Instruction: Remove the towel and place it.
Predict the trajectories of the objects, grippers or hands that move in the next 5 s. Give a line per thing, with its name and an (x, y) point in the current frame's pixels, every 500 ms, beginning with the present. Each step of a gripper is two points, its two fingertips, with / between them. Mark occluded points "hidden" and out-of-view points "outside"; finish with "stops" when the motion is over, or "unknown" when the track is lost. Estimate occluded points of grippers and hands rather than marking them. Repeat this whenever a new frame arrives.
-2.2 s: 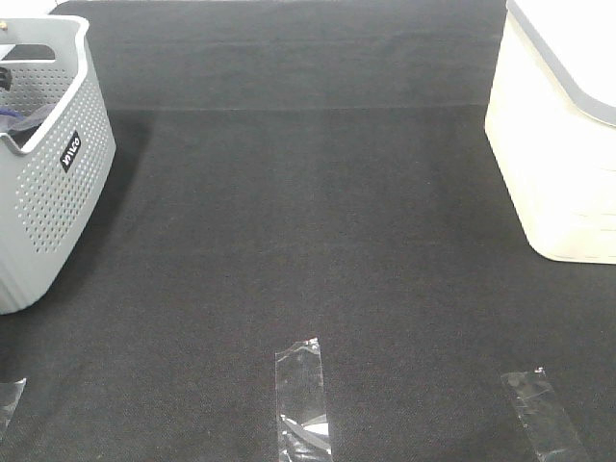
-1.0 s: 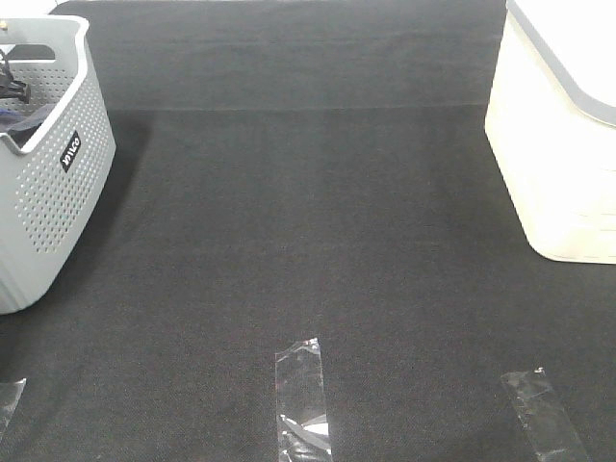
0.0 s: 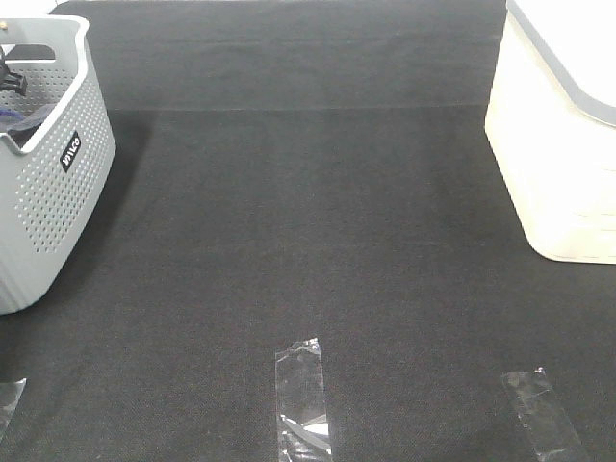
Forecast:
grey towel: (23, 123) (20, 121) (18, 118) (26, 93) (47, 58) (109, 62) (168, 79) (225, 94) (262, 107) (283, 126) (267, 139)
right gripper: outside outside outside outside outside outside outside (534, 222)/(565, 186) (462, 179)/(487, 147) (420, 166)/(430, 147) (347, 235)/(364, 205)

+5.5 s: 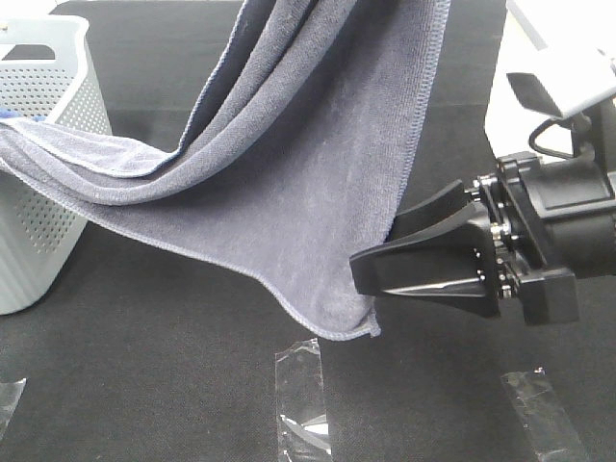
grey towel: (274, 156) (271, 158) (269, 155) (268, 148) (265, 141) (262, 134) (253, 140) (243, 164) (279, 105) (265, 84) (318, 113)
right gripper: (352, 274)/(377, 241) (353, 276)/(377, 244) (350, 267)/(377, 236) (346, 255)/(370, 230) (342, 245)/(359, 228) (339, 235)/(347, 227) (339, 233)/(343, 228) (380, 234)/(382, 228) (497, 127)/(502, 132) outside outside

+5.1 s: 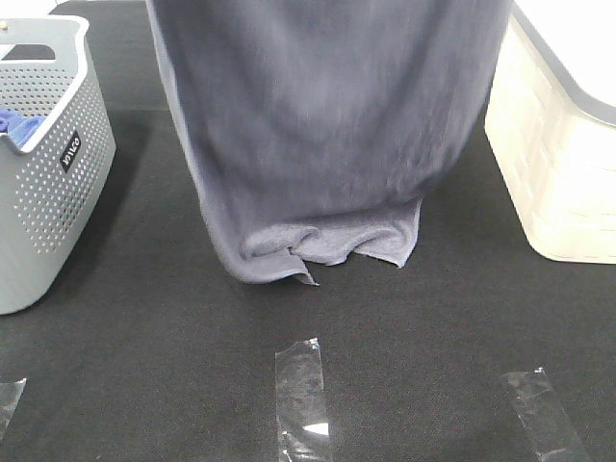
grey towel: (325, 117) (312, 138) (321, 125) (338, 89) (327, 67) (334, 78) (337, 87) (349, 163) (338, 238) (330, 308) (339, 327)
right gripper: outside outside outside outside outside outside outside (526, 181)/(532, 185) (566, 293)/(573, 297) (602, 408)/(609, 412) outside

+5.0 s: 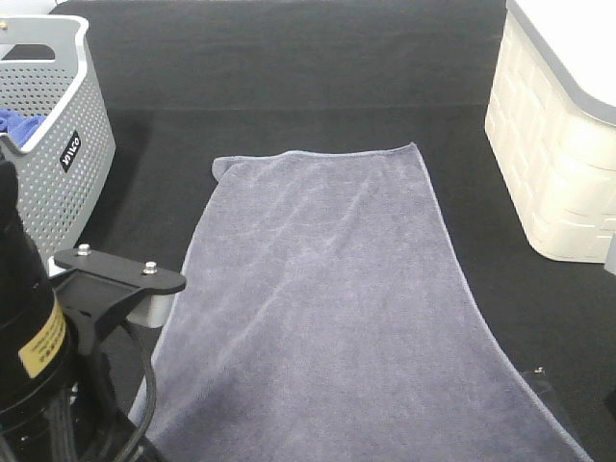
grey towel: (339, 327) (335, 327) (335, 327) (335, 327) (335, 327) (335, 327) (335, 327) (335, 327) (335, 327) (333, 325) (326, 321)
left gripper: outside outside outside (46, 240)/(135, 236) (85, 164)/(170, 162) (135, 136)/(192, 135) (173, 155)/(219, 153) (189, 174)/(228, 172) (203, 177)/(230, 176) (213, 165)/(220, 165) (205, 149)/(210, 149)
right gripper: outside outside (576, 438)/(607, 440) (563, 267)/(593, 282) (497, 167)/(539, 175) (475, 173)/(517, 180) (475, 170)/(516, 178) (475, 170)/(516, 178) (475, 170)/(516, 178) (475, 170)/(516, 178) (419, 133)/(463, 140)

